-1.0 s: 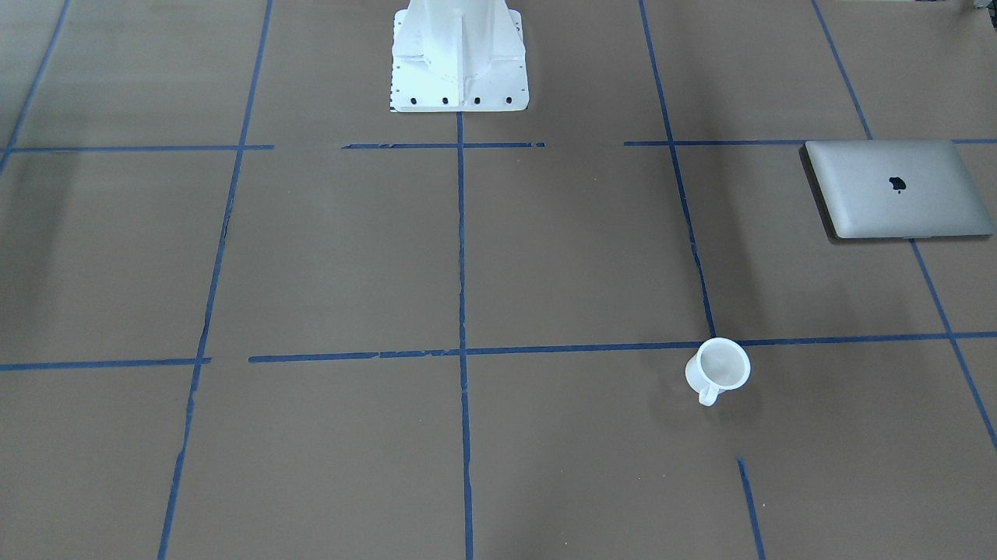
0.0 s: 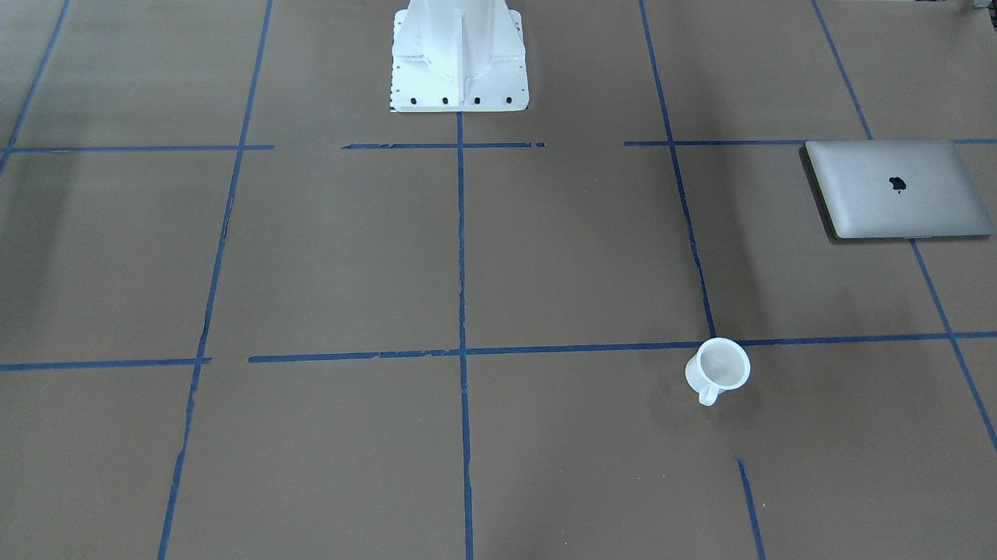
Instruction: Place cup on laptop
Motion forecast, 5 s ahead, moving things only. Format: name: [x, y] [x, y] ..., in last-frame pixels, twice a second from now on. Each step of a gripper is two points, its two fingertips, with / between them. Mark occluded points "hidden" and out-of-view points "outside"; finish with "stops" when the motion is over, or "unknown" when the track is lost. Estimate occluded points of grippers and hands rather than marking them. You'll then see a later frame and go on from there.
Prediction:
white cup: [718, 369] [718, 369] [718, 369] [718, 369] [718, 369] [718, 369] [756, 360] [802, 350] [847, 331] [893, 257] [939, 182]
robot's left gripper: outside outside/[989, 223] [962, 338]/[897, 310] [862, 413]/[795, 381] [767, 425]/[705, 399] [733, 405]/[677, 385] [712, 398]/[681, 387] [723, 403]/[713, 400] [855, 381]/[844, 379] [916, 279]/[906, 278] [931, 221]/[922, 220]

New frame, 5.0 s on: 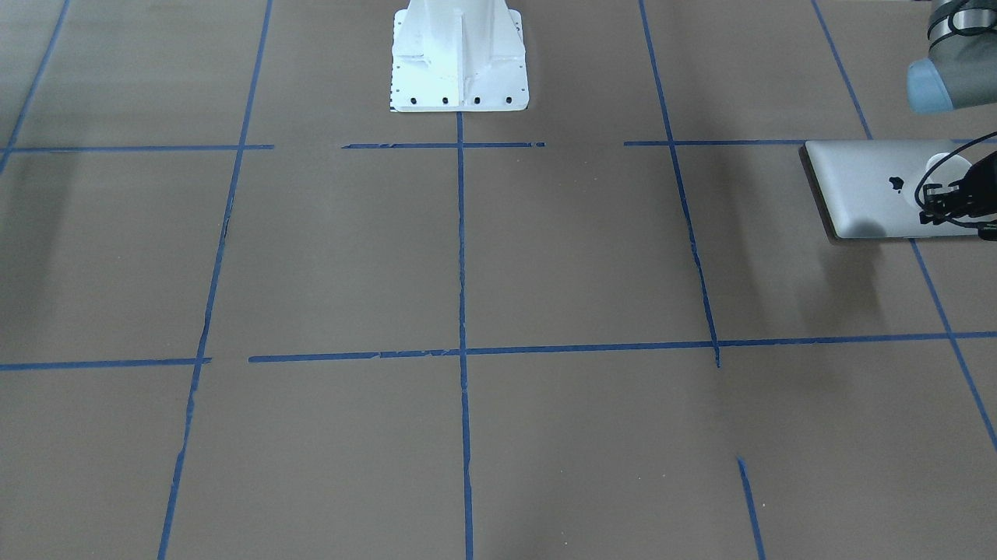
white cup: [941, 179] [936, 174] [931, 170] [927, 173] [923, 177] stops
robot's left gripper: [932, 220]/[923, 219] [936, 205]/[927, 205] [930, 204]/[922, 204] [926, 205]/[918, 205] [931, 205]/[913, 205] [938, 201]/[895, 196] [959, 199]/[912, 190] outside/[985, 180] outside stops

